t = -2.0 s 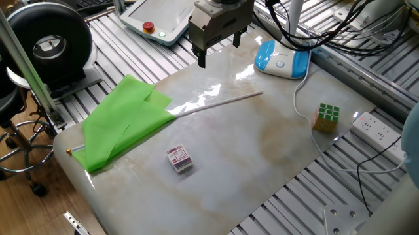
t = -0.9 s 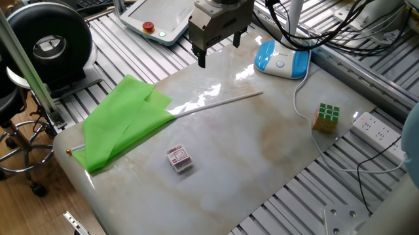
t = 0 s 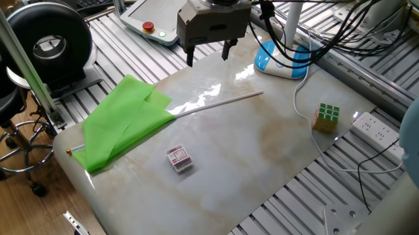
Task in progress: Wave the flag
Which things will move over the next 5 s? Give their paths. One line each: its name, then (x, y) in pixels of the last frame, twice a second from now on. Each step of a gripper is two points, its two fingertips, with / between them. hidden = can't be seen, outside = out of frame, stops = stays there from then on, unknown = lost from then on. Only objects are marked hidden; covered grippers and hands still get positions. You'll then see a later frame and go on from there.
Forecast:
gripper: (207, 61)/(210, 60) (210, 62)/(212, 61) (215, 61)/(216, 60) (221, 61)/(222, 59) (234, 58)/(235, 57) (232, 66)/(232, 64) (226, 68)/(226, 67) (226, 66)/(226, 65) (225, 65)/(224, 63) stops

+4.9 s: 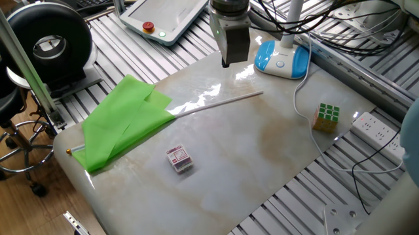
gripper: (224, 65)/(223, 63) (223, 65)/(222, 63) (223, 65)/(223, 63) (224, 65)/(224, 63) (231, 63)/(230, 62) (231, 67)/(230, 65) (234, 67)/(233, 65) (237, 65)/(236, 63) (234, 69)/(233, 68) (231, 77)/(230, 75) (225, 84)/(222, 79)

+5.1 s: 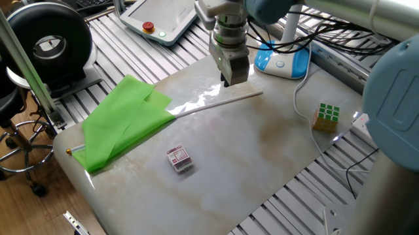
gripper: (225, 84)/(222, 79) (232, 89)/(222, 74) (236, 89)/(226, 74) (239, 91)/(229, 76) (239, 96)/(229, 81) (239, 98)/(230, 82) (239, 98)/(232, 82) (232, 99)/(225, 83) (218, 105)/(213, 89) (215, 107)/(210, 90) (215, 107)/(210, 90)

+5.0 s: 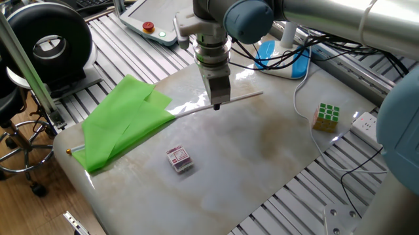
gripper: (216, 107)/(210, 90) (219, 106)/(210, 89) (216, 105)/(207, 89) (214, 108)/(205, 92) (216, 108)/(206, 92) (219, 101)/(209, 85) (217, 99)/(207, 83) (212, 107)/(203, 90) (211, 110)/(202, 94) (213, 111)/(204, 95) (214, 110)/(206, 94)

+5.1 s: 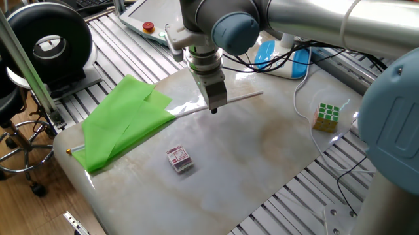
gripper: (214, 111)/(206, 94) (212, 115)/(205, 99) (212, 117)/(205, 102) (213, 115)/(205, 99) (211, 113)/(205, 101) (210, 112)/(205, 102) (209, 112)/(204, 102) (207, 109)/(205, 104) stops

